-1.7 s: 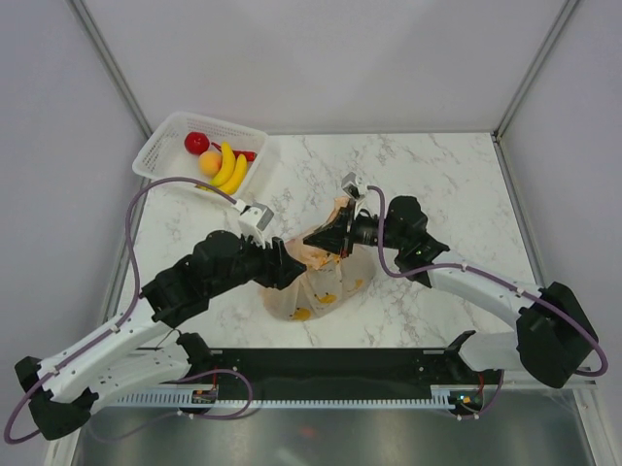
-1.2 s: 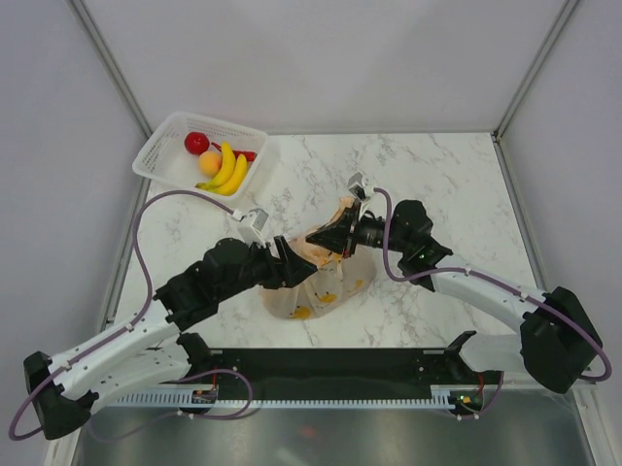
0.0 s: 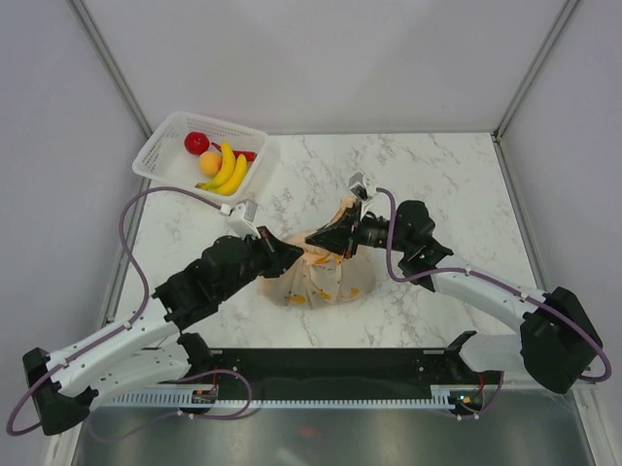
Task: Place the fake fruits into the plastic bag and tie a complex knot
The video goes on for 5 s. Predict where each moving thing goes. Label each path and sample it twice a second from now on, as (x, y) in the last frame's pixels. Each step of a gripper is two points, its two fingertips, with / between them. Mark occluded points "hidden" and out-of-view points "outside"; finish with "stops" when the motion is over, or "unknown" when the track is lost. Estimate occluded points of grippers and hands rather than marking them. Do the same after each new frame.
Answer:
peach plastic bag with yellow prints: (318, 267) (313, 273) (309, 278) (307, 281) (307, 281) (307, 281) (307, 281) (308, 279) (320, 270) (326, 264) (328, 263)
robot's left gripper: (301, 249)/(301, 249) (291, 258)/(294, 258) (271, 254)/(293, 261) (280, 255)/(299, 286) (303, 258)/(309, 297) (306, 263)/(306, 293) (308, 255)/(308, 255) (282, 217)/(307, 256) (262, 240)/(288, 275) (274, 238)/(297, 269) (308, 228)/(324, 262)
robot's right gripper: (306, 239)/(306, 239) (293, 236)/(293, 236) (289, 240)/(289, 240) (290, 243)/(290, 243) (291, 243)/(291, 243) (292, 243)/(292, 243) (293, 244)/(293, 244) (294, 244)/(294, 244) (304, 232)/(304, 232) (307, 224)/(307, 224) (309, 223)/(309, 223)

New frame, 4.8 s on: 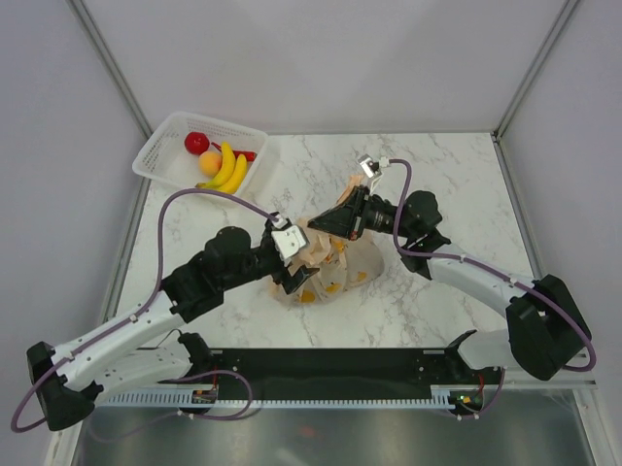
peach plastic bag with yellow prints: (328, 261) (331, 260) (336, 256) (343, 253) (344, 256) (348, 257) (350, 257) (319, 287) (319, 293) (328, 279) (325, 279)
robot's left gripper: (301, 234)/(319, 267) (319, 234)/(328, 267) (316, 240)/(323, 282) (331, 238)/(333, 281) (335, 234)/(336, 273) (343, 233)/(342, 274) (346, 246)/(343, 273) (334, 269)/(333, 275) (329, 276)/(329, 276) (324, 276)/(324, 276) (325, 270)/(325, 270)
robot's right gripper: (309, 223)/(309, 223) (311, 222)/(311, 222) (315, 212)/(315, 212) (319, 211)/(319, 211) (320, 215)/(320, 215) (320, 217)/(320, 217) (319, 221)/(319, 221) (316, 232)/(316, 232) (313, 236)/(313, 236) (319, 242)/(319, 242) (323, 236)/(323, 236)

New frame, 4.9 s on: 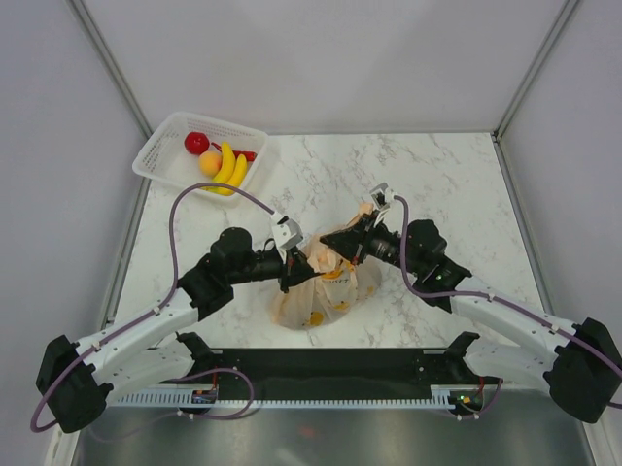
robot's left gripper: (324, 270)/(324, 270) (322, 280)/(322, 280) (308, 274)/(315, 291) (312, 269)/(322, 287) (318, 262)/(331, 280) (323, 255)/(335, 267) (316, 247)/(333, 261) (324, 244)/(333, 250) (324, 249)/(324, 249) (314, 253)/(314, 253) (321, 236)/(321, 236)
robot's right gripper: (323, 236)/(323, 236) (315, 241)/(315, 241) (315, 237)/(315, 237) (315, 235)/(315, 235) (316, 235)/(316, 235) (323, 230)/(323, 230) (324, 230)/(324, 230) (328, 228)/(328, 228) (328, 230)/(328, 230) (318, 234)/(318, 234) (333, 221)/(333, 221)

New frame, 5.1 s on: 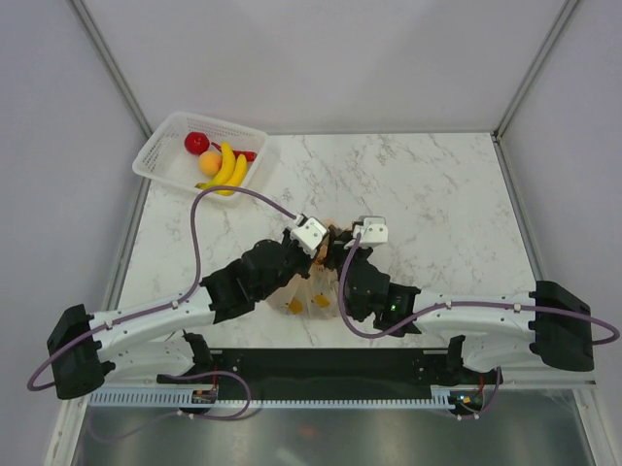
peach plastic bag with yellow prints: (316, 274) (321, 278) (326, 277) (331, 276) (331, 273) (327, 273) (323, 275) (322, 274) (323, 272) stops
robot's left gripper: (321, 239)/(321, 239) (318, 234)/(329, 242) (320, 233)/(332, 241) (319, 234)/(320, 234) (302, 235)/(318, 243) (273, 239)/(305, 252) (259, 217)/(289, 221) (304, 223)/(304, 223) (319, 243)/(319, 243) (331, 237)/(331, 237) (343, 257)/(343, 257)
robot's right gripper: (333, 225)/(333, 225) (343, 229)/(343, 229) (346, 230)/(346, 230) (342, 230)/(342, 230) (346, 223)/(346, 223) (348, 223)/(348, 223) (335, 228)/(335, 228) (332, 227)/(332, 227) stops

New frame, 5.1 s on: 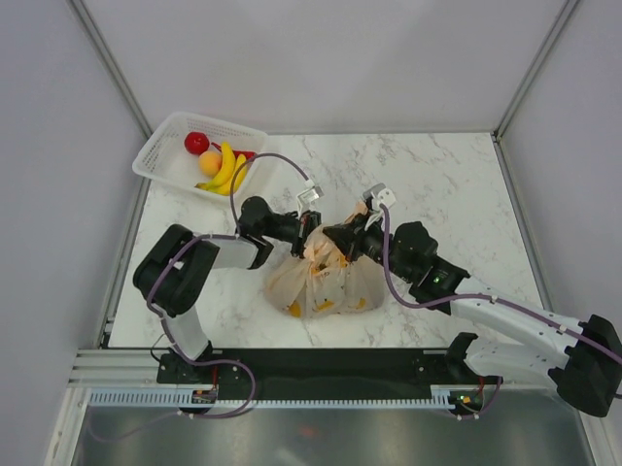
peach plastic bag with yellow prints: (328, 273) (331, 288) (329, 302) (331, 314) (331, 320) (335, 324) (337, 325) (339, 324) (339, 321) (315, 292) (285, 265)
robot's left gripper: (340, 263)/(340, 263) (340, 274)/(340, 274) (343, 291)/(343, 291) (349, 295)/(349, 296) (355, 301)/(354, 301) (360, 306)/(360, 306) (371, 313)/(371, 313) (377, 314)/(377, 314) (375, 310)/(375, 310) (353, 276)/(353, 275) (307, 246)/(307, 246)
robot's right gripper: (325, 227)/(325, 227) (310, 230)/(310, 230) (313, 252)/(313, 252) (322, 267)/(322, 267) (329, 273)/(329, 273) (334, 278)/(334, 278) (339, 276)/(339, 276) (344, 278)/(344, 278) (343, 273)/(343, 273) (320, 247)/(320, 247) (275, 220)/(275, 220)

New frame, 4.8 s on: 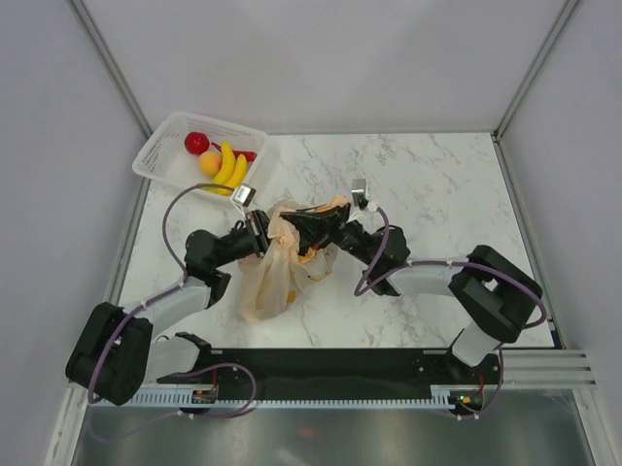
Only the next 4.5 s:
peach plastic bag with yellow prints: (286, 258) (283, 280) (290, 278) (306, 279) (311, 283) (314, 284) (320, 284) (324, 283) stops
robot's left gripper: (309, 240)/(309, 240) (315, 264)/(315, 263) (320, 259)/(320, 259) (332, 259)/(332, 258) (343, 265)/(343, 264) (349, 273)/(349, 273) (352, 271)/(352, 271) (354, 263)/(355, 263) stops
robot's right gripper: (280, 216)/(280, 216) (276, 235)/(276, 235) (281, 227)/(281, 227) (297, 224)/(297, 224) (314, 231)/(314, 231) (322, 239)/(322, 239) (324, 237)/(324, 237) (324, 232)/(324, 232) (327, 235)/(329, 233) (333, 235)/(337, 231)

